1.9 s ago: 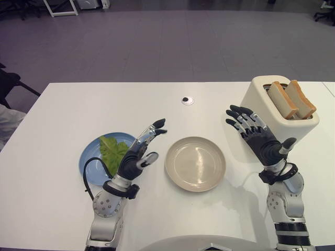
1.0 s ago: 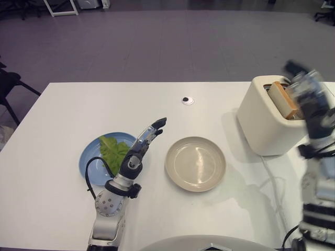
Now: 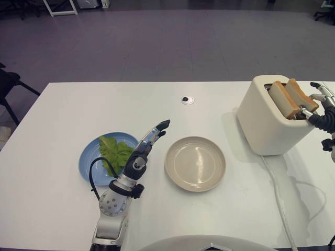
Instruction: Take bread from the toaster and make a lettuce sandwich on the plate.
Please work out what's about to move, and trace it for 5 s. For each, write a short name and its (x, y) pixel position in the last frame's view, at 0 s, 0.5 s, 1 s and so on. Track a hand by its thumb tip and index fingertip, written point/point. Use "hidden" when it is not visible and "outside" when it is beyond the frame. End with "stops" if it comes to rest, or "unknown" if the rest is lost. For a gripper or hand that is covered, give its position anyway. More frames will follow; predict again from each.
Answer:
first bread slice: (300, 99) (320, 76) (256, 113) (206, 155) (195, 164) stops
green lettuce leaf: (116, 155) (116, 155) (116, 155) (116, 155) (116, 155) (117, 154) (115, 150) (113, 146) (141, 148) (199, 158) (197, 158)
left robot hand: (140, 161)/(170, 120) (140, 161)/(170, 120) (140, 161)/(171, 120) (141, 161)/(171, 120) (139, 161)/(162, 123) (133, 163)/(123, 134) (125, 156)/(120, 133) (118, 150)/(117, 131) (143, 152)/(145, 140) (201, 164)/(205, 160) (200, 170)/(204, 161)
right robot hand: (300, 107)/(310, 97) outside (276, 104)/(280, 94) (218, 144)/(219, 137) (224, 145)/(206, 134) (232, 139)/(211, 124) (232, 139)/(211, 123) (232, 139)/(211, 123) (233, 137)/(213, 121) (236, 133)/(216, 116) (236, 133)/(216, 116)

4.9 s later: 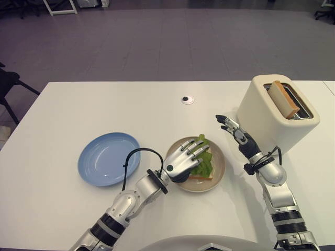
second bread slice: (282, 102) (282, 102) (282, 102) (282, 101) (265, 112) (236, 131) (208, 150) (199, 159) (198, 159) (198, 160) (198, 161)
left robot hand: (198, 164)/(202, 160) (205, 193)/(212, 163) (187, 180)/(193, 140) (175, 166)/(180, 127) (176, 167)/(182, 127) (176, 166)/(181, 126) (175, 164)/(180, 125) (184, 176)/(192, 132) (196, 200)/(203, 160) (197, 197)/(204, 155) (196, 187)/(203, 140)
right robot hand: (236, 133)/(216, 116) (237, 133)/(216, 116) (266, 115)/(261, 86) (283, 106)/(291, 83) (266, 116)/(273, 103) (241, 130)/(245, 118) (215, 143)/(216, 133) (205, 150)/(206, 140) (204, 152)/(205, 139) (224, 148)/(212, 128) (248, 143)/(221, 115)

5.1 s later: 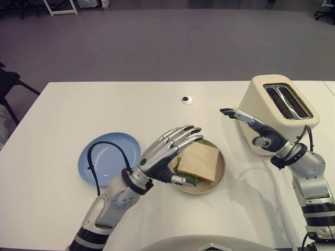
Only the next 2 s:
first bread slice: (195, 165) (191, 153) (187, 141) (185, 133) (185, 133)
second bread slice: (198, 162) (195, 149) (191, 137) (188, 129) (188, 129)
green lettuce leaf: (193, 163) (189, 151) (186, 140) (184, 131) (184, 131)
beige plate: (195, 166) (191, 153) (187, 141) (184, 133) (184, 133)
left robot hand: (196, 185)/(203, 138) (186, 184)/(193, 154) (176, 183)/(183, 170) (172, 179)/(176, 166) (131, 162)/(150, 120)
right robot hand: (253, 142)/(222, 112) (228, 158)/(210, 139) (204, 175)/(198, 165) (211, 178)/(199, 153) (291, 130)/(244, 103)

